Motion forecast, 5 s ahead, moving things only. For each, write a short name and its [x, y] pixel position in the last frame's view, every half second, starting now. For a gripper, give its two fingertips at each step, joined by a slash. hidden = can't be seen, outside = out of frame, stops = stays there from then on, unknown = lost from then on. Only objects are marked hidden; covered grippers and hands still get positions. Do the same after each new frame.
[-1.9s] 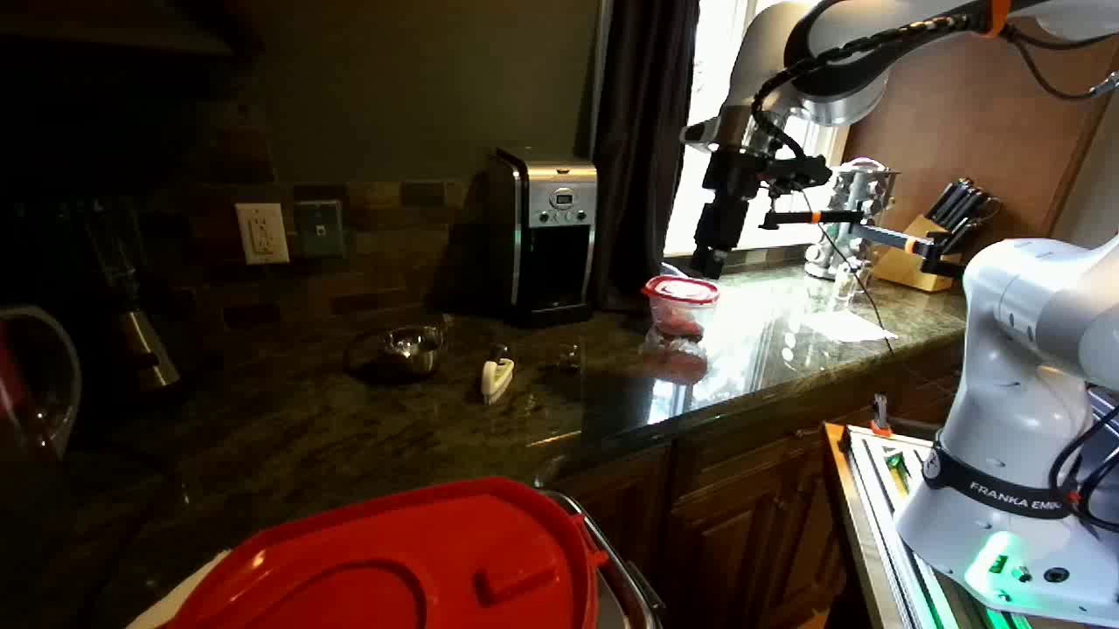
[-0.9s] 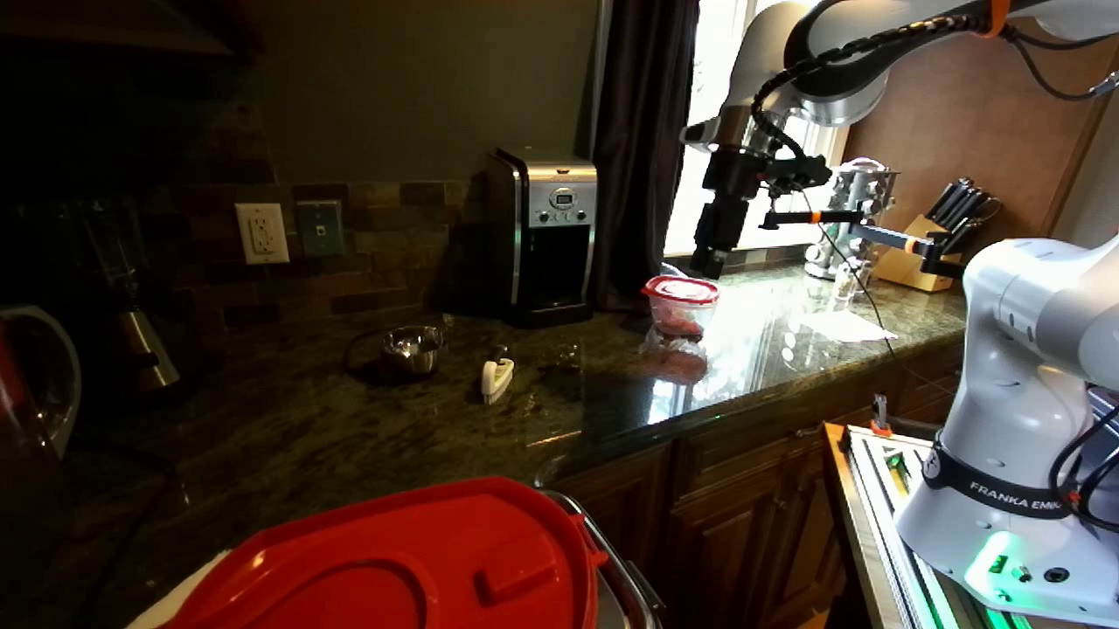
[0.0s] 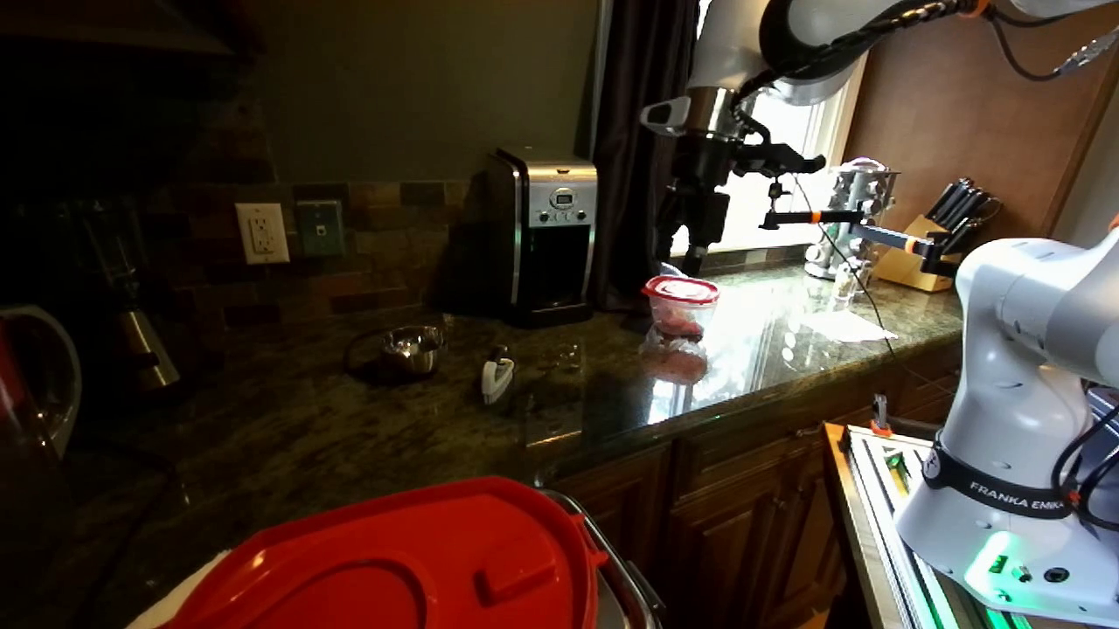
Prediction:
small steel bowl: [413, 348] [413, 348] [413, 348] [413, 348] [413, 348] [413, 348] [412, 348] [411, 348] [403, 345] [365, 371] [347, 418]
gripper: [661, 262]/[688, 275] [582, 244]/[610, 270] [557, 249]/[584, 275] [504, 261]/[544, 285] [427, 299]/[464, 329] [428, 313]/[462, 342] [408, 328]/[433, 357] [414, 348]/[427, 365] [421, 360]/[422, 361] [394, 383]/[395, 384] [401, 427]/[403, 427]

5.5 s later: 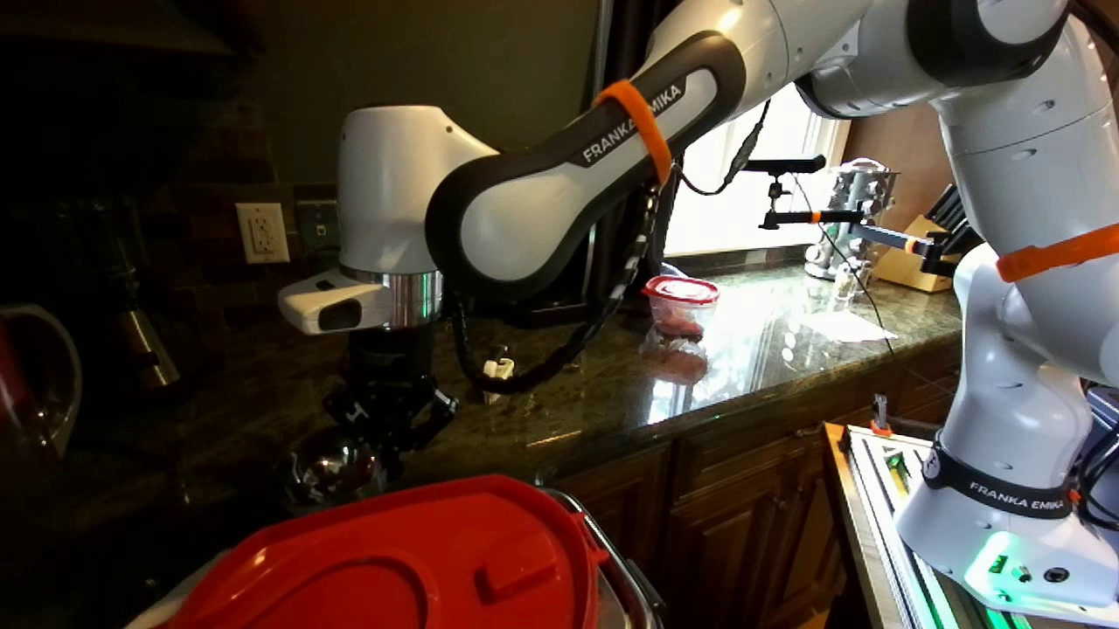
white scrub brush: [497, 376] [497, 376] [497, 376] [497, 376] [497, 376] [497, 376] [495, 375] [491, 373] [510, 363] [540, 349] [593, 362]
gripper: [392, 471]/[395, 471] [365, 462]/[403, 467] [424, 342]/[484, 354] [462, 324]/[515, 336] [473, 318]/[523, 331] [479, 324]/[528, 337] [474, 357]/[522, 366] [479, 354]/[498, 358] [489, 351]/[501, 352] [530, 329]/[542, 330] [585, 344]/[597, 345]

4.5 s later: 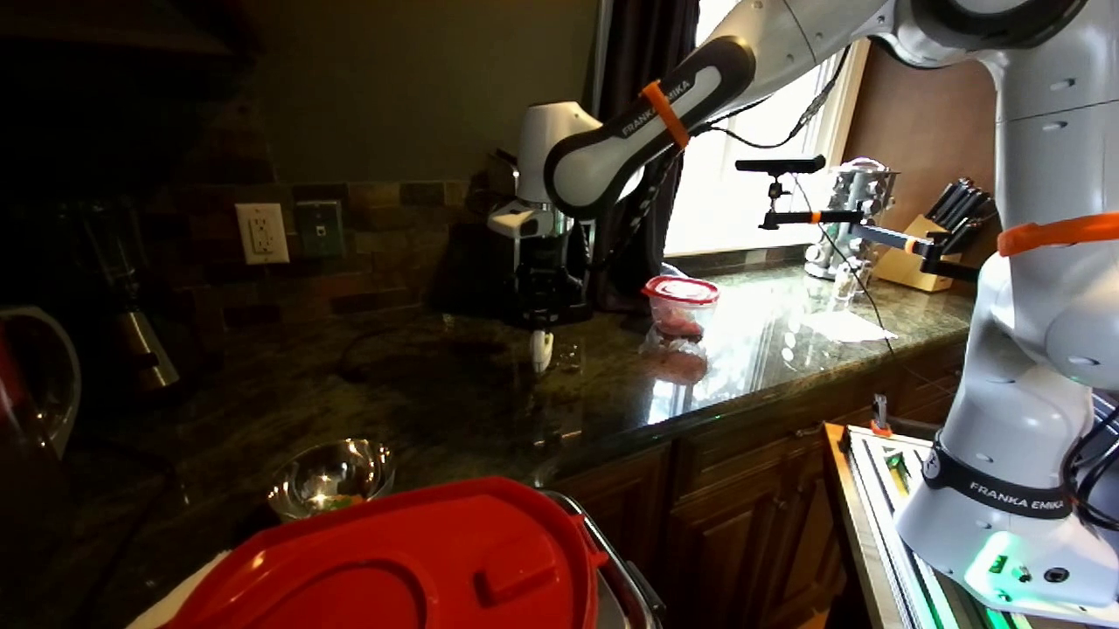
white scrub brush: [542, 348] [593, 362] [600, 360] [599, 349] [598, 340] [594, 347] [589, 355] [585, 360] [569, 358] [551, 354] [531, 350]
gripper: [534, 330]/[546, 331] [587, 344]/[600, 346] [595, 344]/[606, 346] [596, 346]/[608, 346] [592, 323]/[604, 321] [584, 336]/[596, 335] [582, 340]/[594, 338] [578, 345]/[590, 343] [564, 344]/[575, 342] [549, 340]/[560, 339] [526, 335]/[536, 335]

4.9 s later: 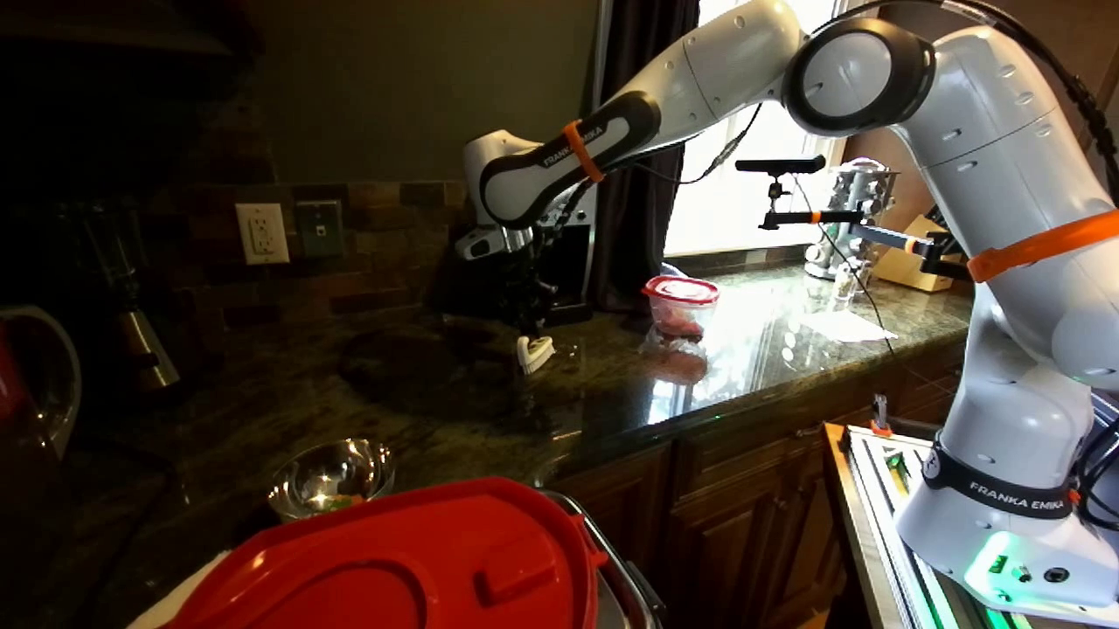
white scrub brush: [535, 351] [504, 344] [483, 334] [493, 321] [518, 316] [573, 333] [607, 345] [606, 324] [595, 328] [583, 333] [570, 338]
gripper: [530, 336]/[541, 335] [502, 327]/[511, 329] [486, 319]/[493, 322] [480, 300]/[488, 303] [512, 297]/[523, 298] [565, 318]/[576, 318] [601, 331]/[612, 332] [600, 308]/[611, 307] [579, 324]/[589, 321] [576, 325]/[585, 320] [561, 328]/[570, 324]

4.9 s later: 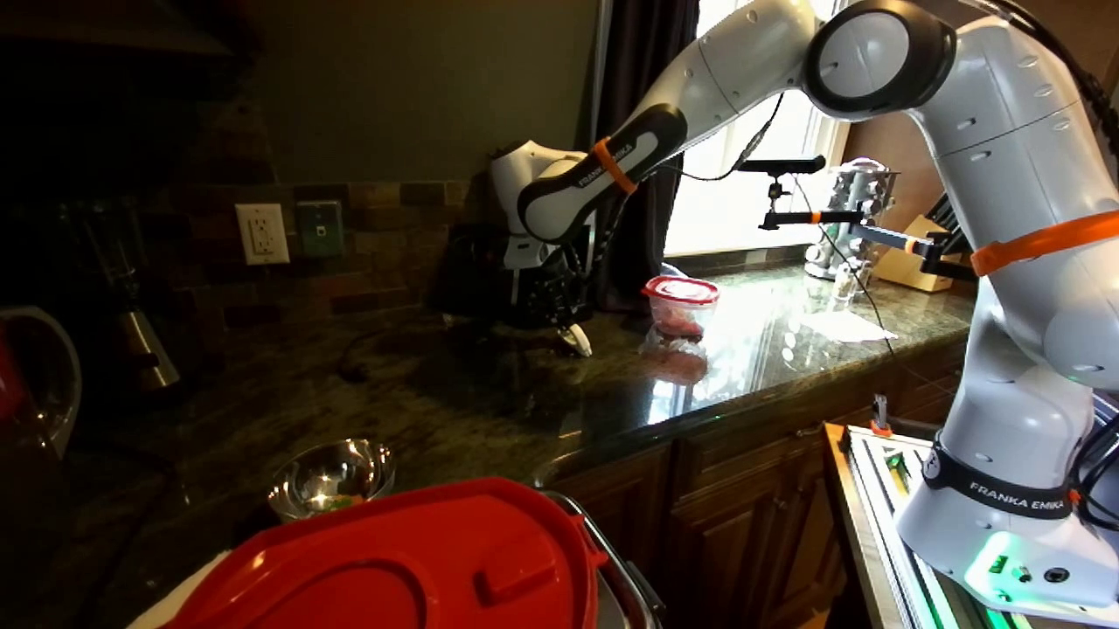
white scrub brush: [573, 337] [545, 345] [519, 348] [504, 345] [489, 341] [475, 336] [469, 328] [461, 321] [460, 321] [453, 318] [448, 310]
gripper: [563, 328]/[572, 323] [540, 336]/[550, 332] [512, 334]/[523, 333] [504, 330]/[515, 329] [487, 325]/[496, 327] [477, 320]/[485, 322] [473, 314]/[480, 317] [466, 307]/[472, 312] [466, 306]/[471, 311] [458, 303]/[463, 309] [454, 295]/[459, 301]

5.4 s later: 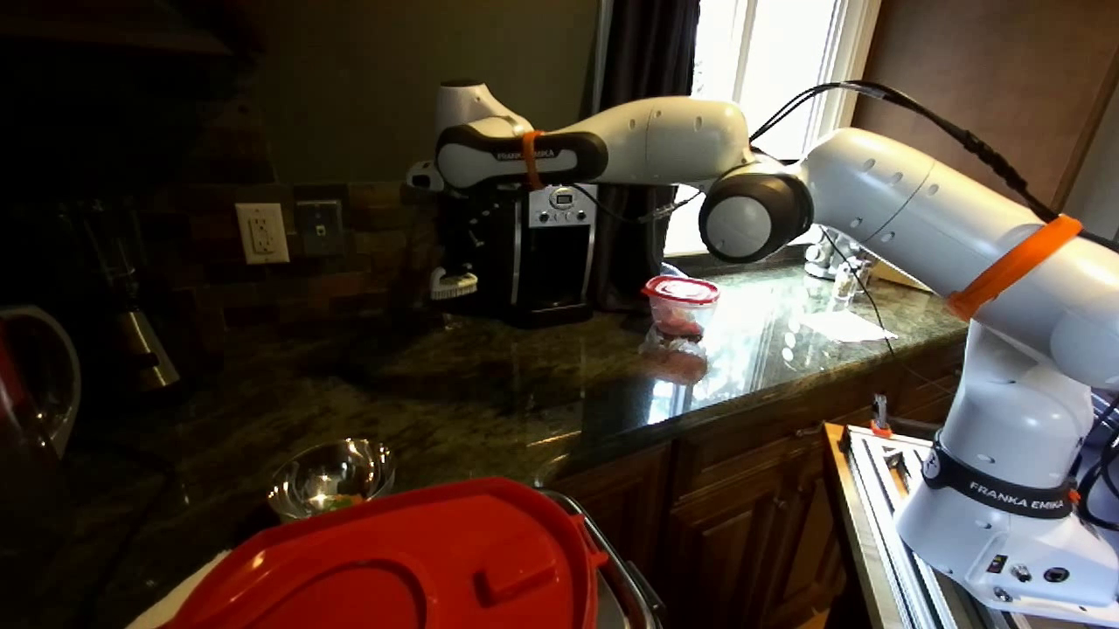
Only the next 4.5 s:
white scrub brush: [453, 283] [484, 299] [493, 318] [500, 316] [500, 316] [501, 313] [549, 316] [575, 312] [601, 307] [622, 304]
gripper: [457, 268]/[463, 273] [485, 283]/[493, 285] [490, 303]/[500, 303] [498, 302]/[508, 303] [497, 302]/[507, 303] [498, 299]/[508, 300] [543, 302]/[554, 302] [613, 302]/[625, 301] [622, 299]/[633, 297] [612, 291]/[622, 287]

